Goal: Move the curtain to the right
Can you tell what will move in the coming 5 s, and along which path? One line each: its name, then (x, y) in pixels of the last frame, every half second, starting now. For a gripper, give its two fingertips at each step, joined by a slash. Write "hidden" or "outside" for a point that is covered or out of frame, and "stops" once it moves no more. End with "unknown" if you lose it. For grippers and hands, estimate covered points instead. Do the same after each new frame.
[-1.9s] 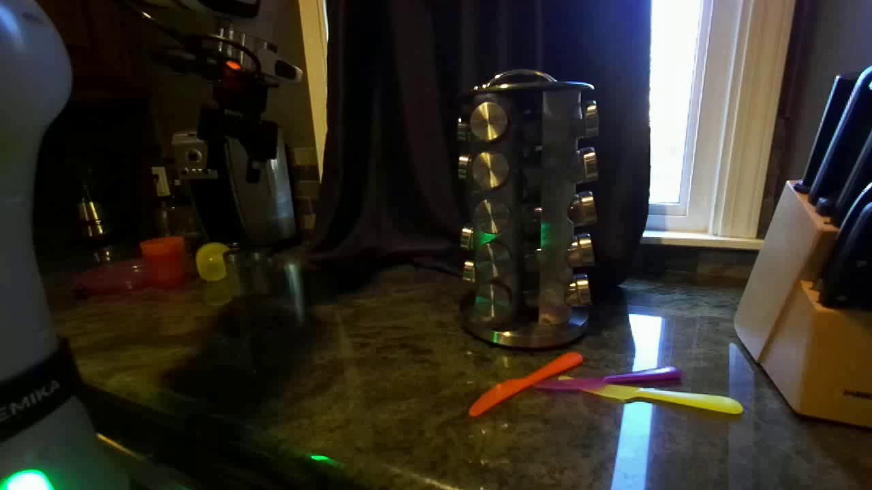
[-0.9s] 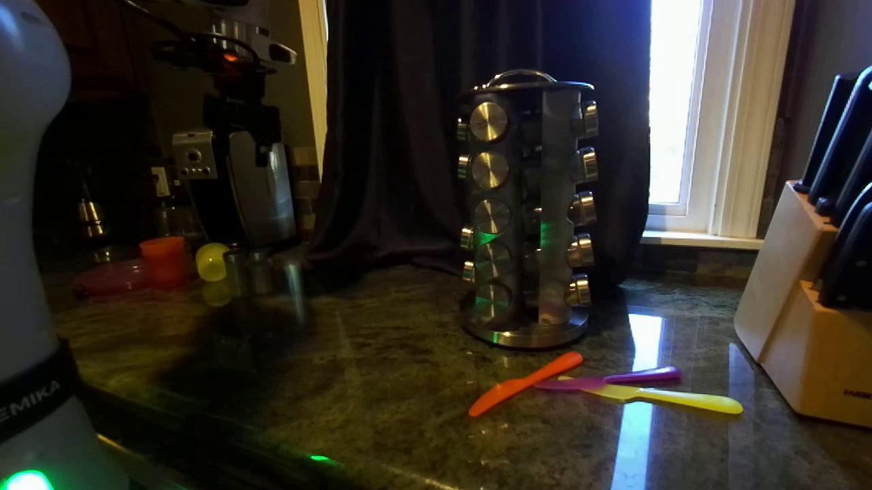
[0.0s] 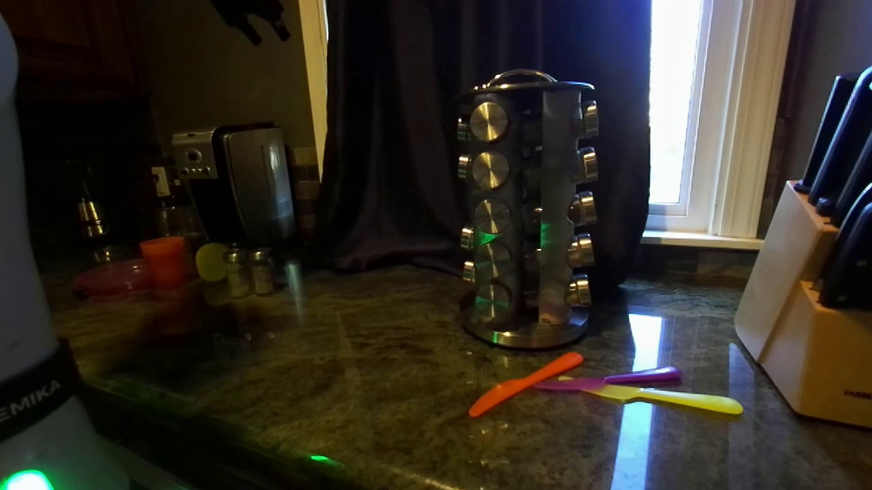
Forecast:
black robot gripper: (256, 44)/(285, 39) (259, 35)/(287, 29) (275, 24)/(302, 18) (285, 14)/(307, 11) (292, 13)/(308, 12) (306, 22)/(321, 21) (321, 25)/(337, 23) (332, 22)/(349, 19) (341, 20)/(358, 16) (356, 12)/(374, 9) (383, 7)/(400, 4)

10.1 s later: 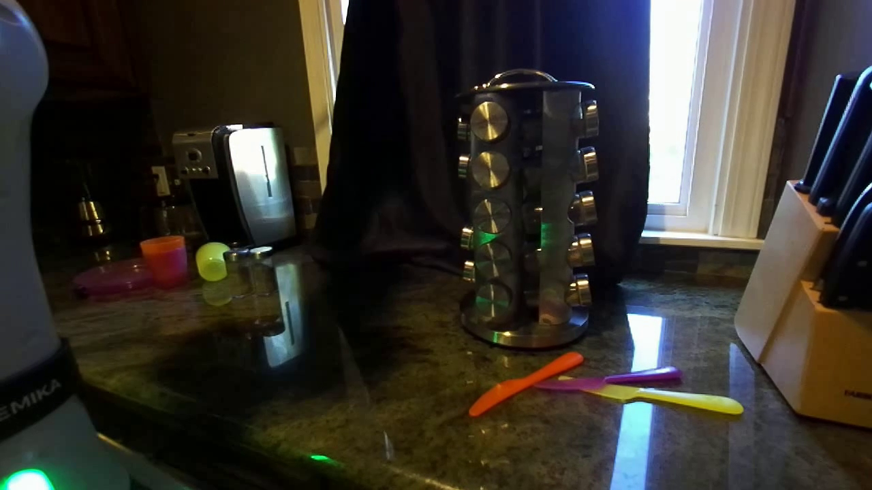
dark curtain: (489, 137) (495, 140) (503, 141) (511, 142) (518, 142) (518, 140) (504, 137) stops

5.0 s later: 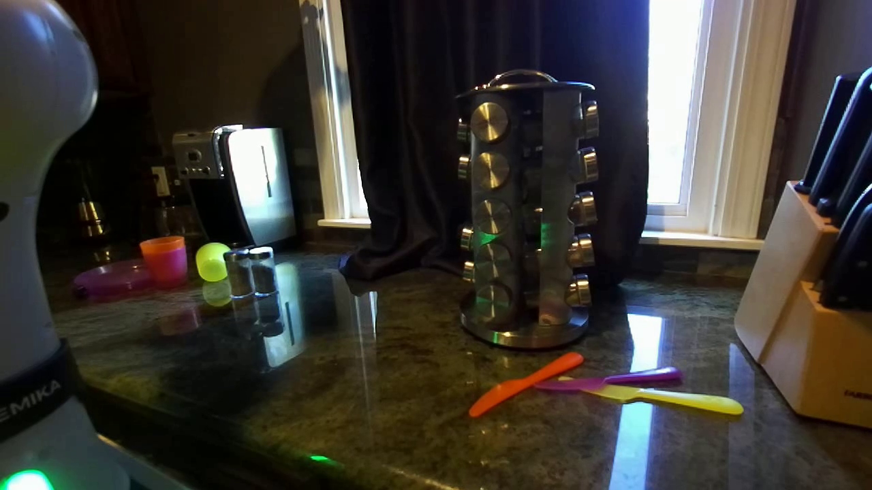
dark curtain: (500, 136) (500, 136) (501, 137) (503, 137) (504, 137) (506, 138) (508, 139) (510, 140) (511, 140) (534, 143) (556, 146)

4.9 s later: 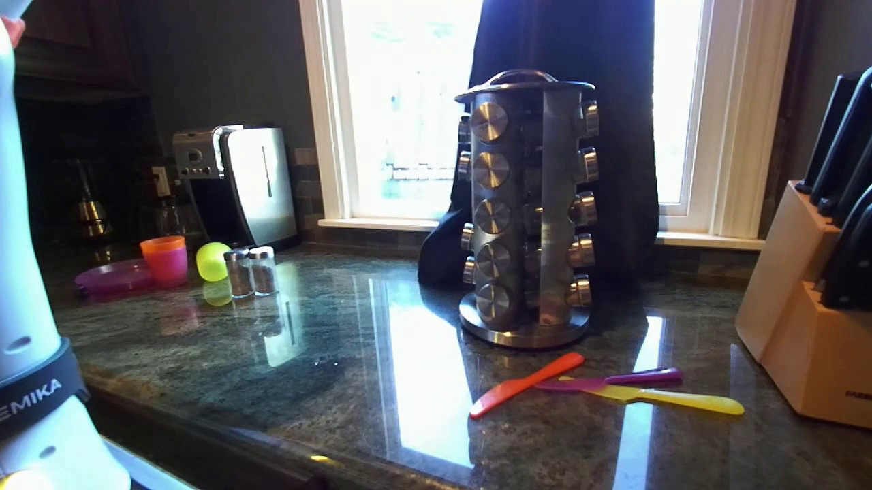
dark curtain: (553, 146) (571, 147) (579, 147) (581, 147) (583, 147) (586, 147) (595, 147) (599, 147) stops

